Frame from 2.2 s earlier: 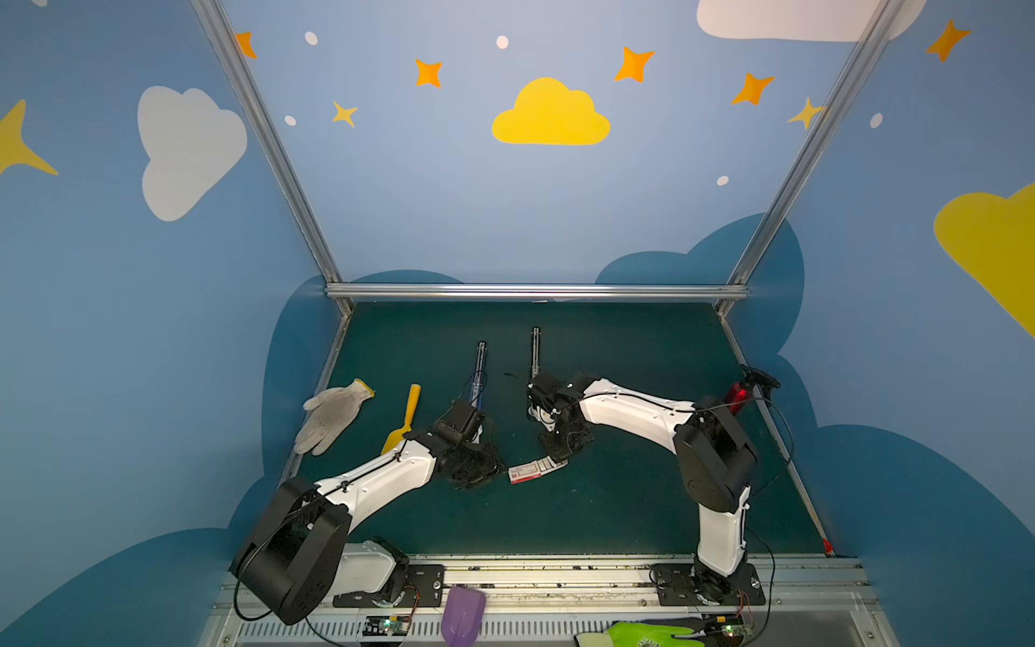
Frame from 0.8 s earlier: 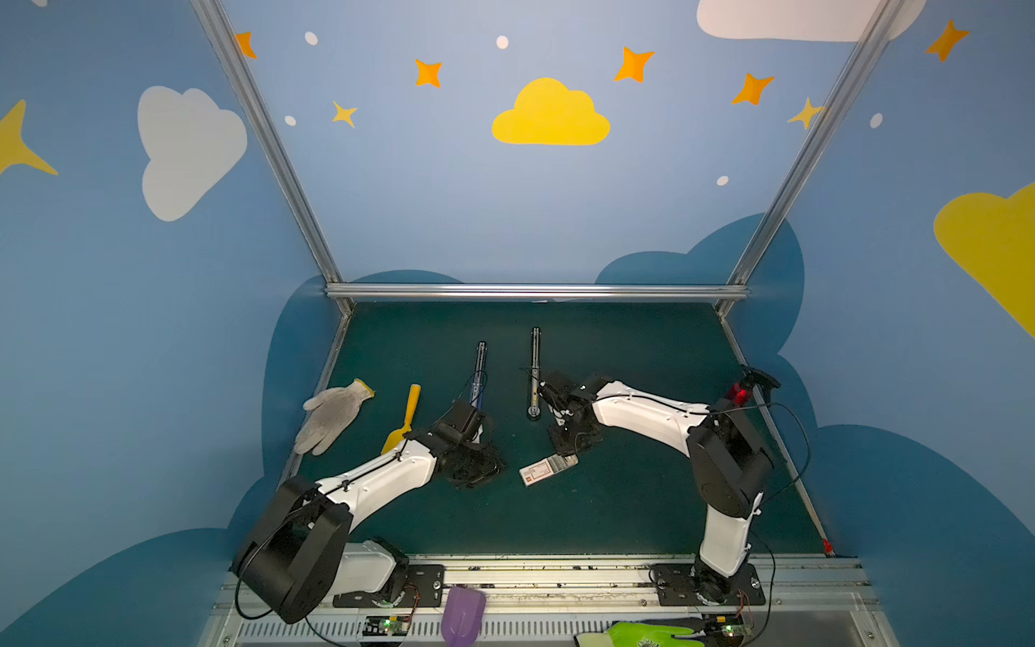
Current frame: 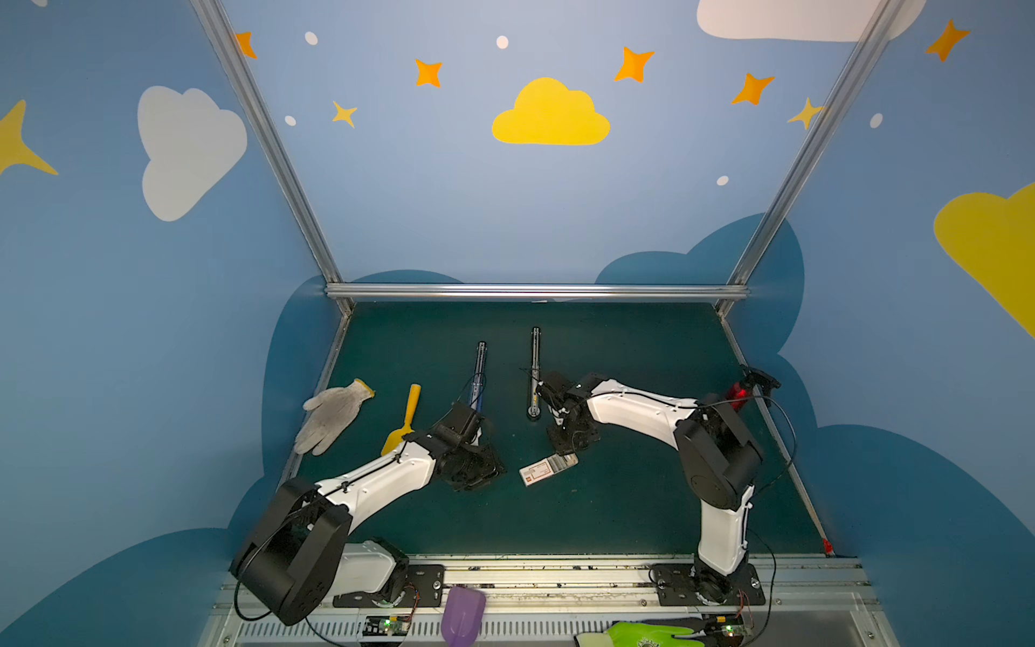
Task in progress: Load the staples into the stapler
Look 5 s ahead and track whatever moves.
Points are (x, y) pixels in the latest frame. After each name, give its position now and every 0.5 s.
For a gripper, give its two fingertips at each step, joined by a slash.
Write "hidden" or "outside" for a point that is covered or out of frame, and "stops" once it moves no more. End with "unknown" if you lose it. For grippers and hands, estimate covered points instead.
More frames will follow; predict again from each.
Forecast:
silver staple strip: (563, 463) (564, 461) (561, 453) (564, 458) (566, 463) (566, 463) (559, 453) (544, 433) (539, 425) stops
left gripper: (496, 476)/(501, 469) (496, 476)/(501, 469) (503, 464)/(506, 456) (506, 458)/(509, 450) (503, 463)/(506, 454) (501, 465)/(505, 457) (505, 454)/(507, 445) (513, 429)/(513, 418) (522, 418)/(523, 408) (531, 418)/(533, 410) (535, 421)/(535, 414)
right gripper: (560, 453)/(568, 458) (563, 458)/(571, 464) (564, 448)/(572, 455) (568, 455)/(576, 461) (565, 459)/(572, 466) (564, 458)/(571, 464) (559, 450)/(564, 457) (547, 434)/(549, 441) (542, 428)/(543, 435) stops

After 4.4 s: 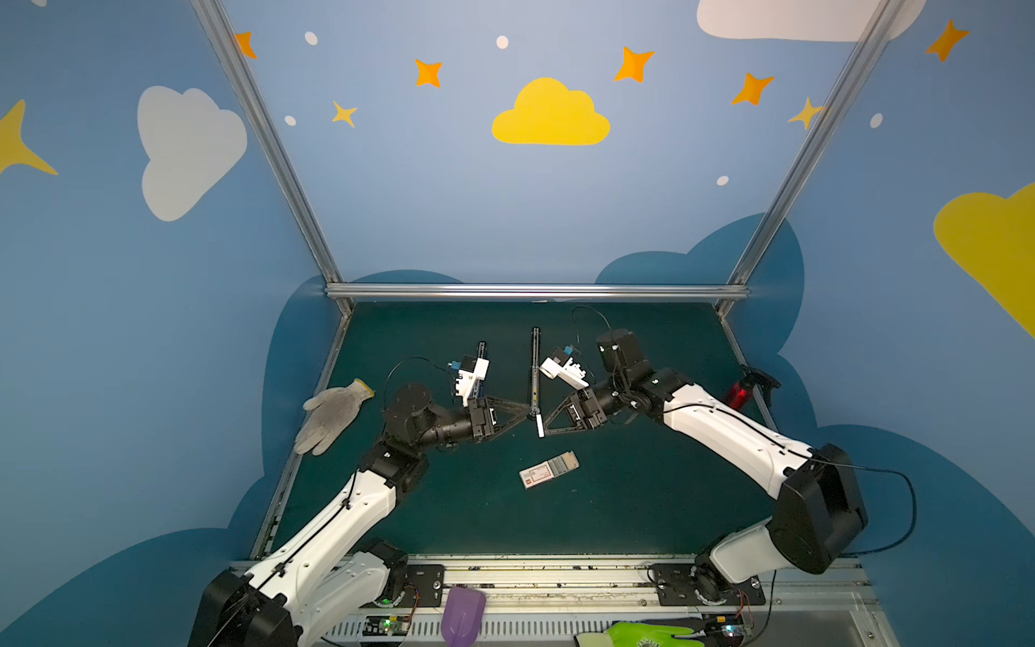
silver staple strip: (540, 424) (539, 425) (539, 425) (535, 424) (516, 419) (493, 414) hidden (477, 382) stops
left gripper: (530, 417)/(532, 409) (534, 420)/(535, 413) (537, 422)/(537, 416) (534, 419)/(534, 415) (516, 415)/(516, 411) (490, 403)/(492, 400) (480, 388)/(485, 386) stops

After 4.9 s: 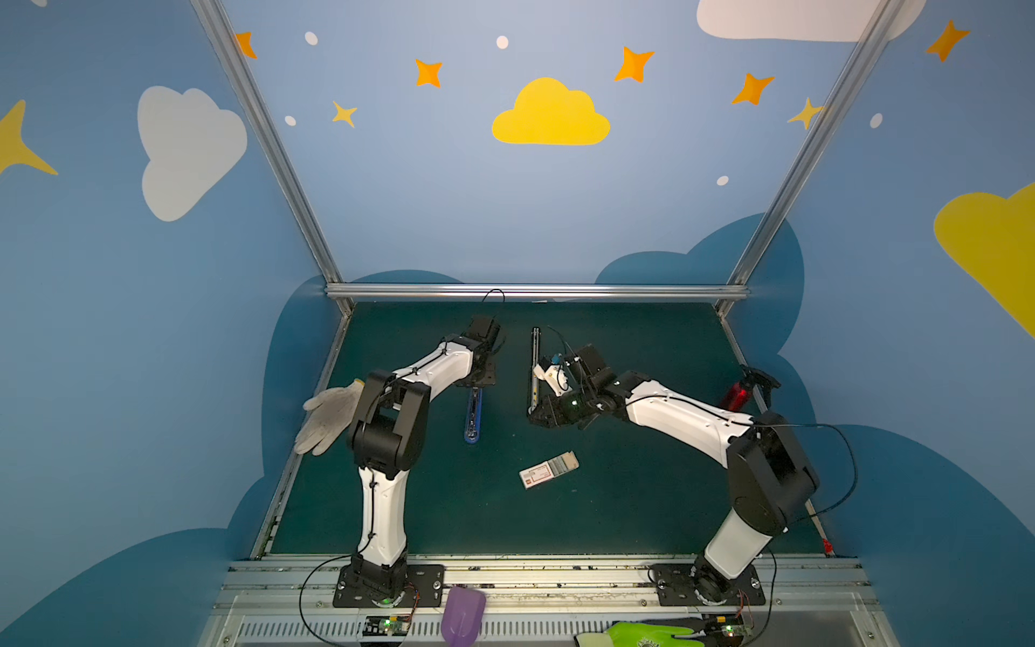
silver staple strip: (475, 387) (475, 389) (474, 391) (474, 391) (474, 394) (472, 400) (471, 405) (469, 409) (469, 412) (468, 418) (468, 424)
blue stapler: (475, 395) (475, 395) (475, 396) (475, 396) (474, 398) (474, 399) (473, 403) (471, 405) (470, 408) (470, 412) (469, 416)
left gripper: (474, 385)/(479, 385) (473, 384)/(478, 384) (472, 384)/(477, 384) (472, 385)/(477, 385) (471, 389)/(476, 389) (469, 395)/(474, 395) (468, 400)/(473, 400) (466, 404)/(471, 404) (465, 408)/(470, 408) (465, 414)/(470, 414) (464, 421)/(469, 421)

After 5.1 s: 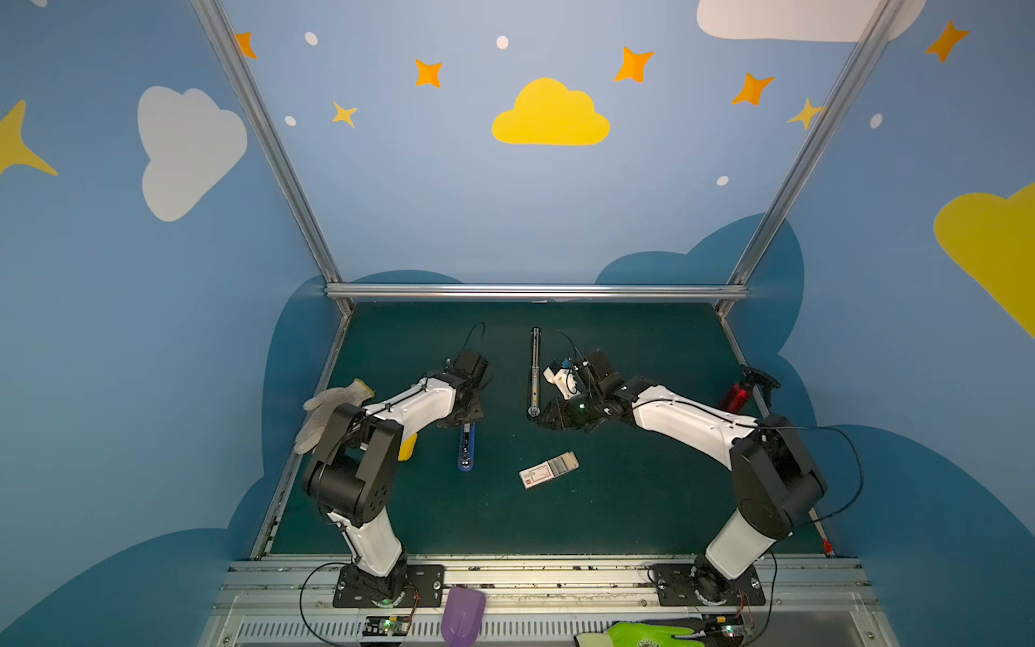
silver staple strip: (467, 425) (467, 428) (467, 433) hidden (466, 459) (466, 459) (479, 458) (474, 476) (476, 474) (478, 472) (479, 466)
blue stapler: (469, 417) (469, 419) (469, 421) (469, 421) (469, 424) (469, 424) (475, 424) (480, 437) (484, 435) stops
left gripper: (464, 422)/(469, 422) (464, 425)/(469, 425) (464, 432)/(469, 432) (463, 452)/(468, 452) (466, 425)/(471, 425) (464, 390)/(477, 390) (469, 398)/(479, 398) (480, 409)/(490, 409) stops
right gripper: (535, 421)/(539, 425) (535, 421)/(539, 425) (537, 421)/(540, 425) (536, 420)/(539, 425) (529, 417)/(532, 422) (521, 390)/(524, 396) (511, 377)/(514, 382) (500, 369)/(505, 377) stops

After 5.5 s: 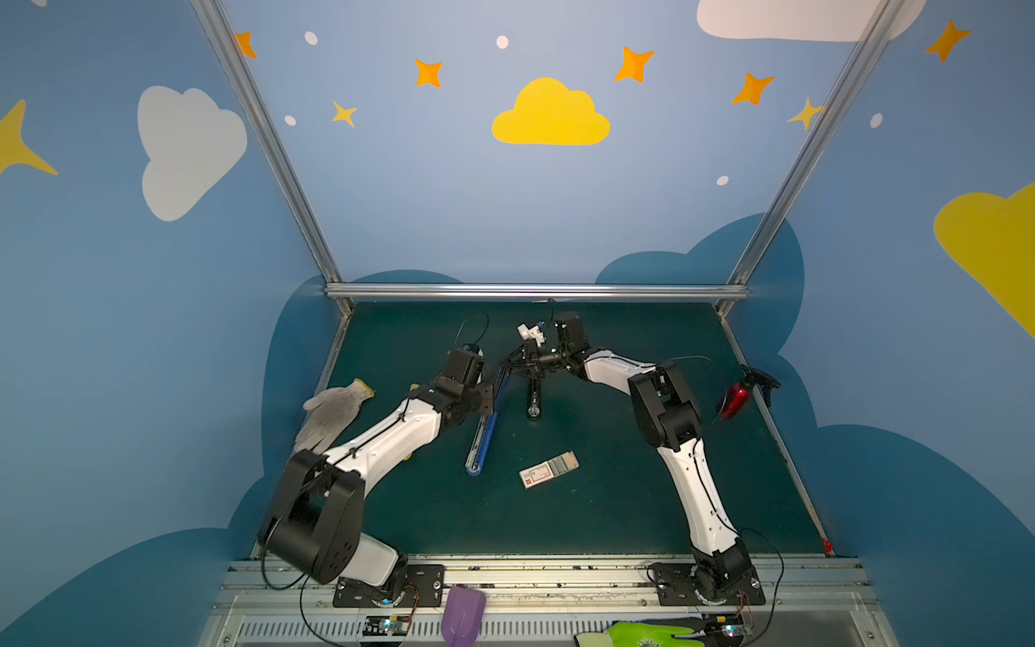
silver staple strip: (479, 455) (484, 438) (484, 438) (484, 438) (488, 438) (487, 431) (488, 425) stops
left gripper: (480, 412)/(492, 412) (472, 467)/(469, 451) (477, 464)/(472, 448) (480, 463)/(474, 451) (486, 460)/(478, 451) (485, 447)/(479, 438) (488, 437)/(483, 426) (491, 428)/(488, 414) stops
right gripper: (501, 362)/(508, 367) (509, 349)/(516, 354) (509, 349)/(516, 354) (509, 349)/(516, 354) (511, 349)/(517, 354) (508, 351)/(515, 357) (503, 356)/(509, 363) (497, 362)/(504, 368) (493, 366)/(499, 373) (489, 372)/(496, 378) (485, 382)/(492, 388)

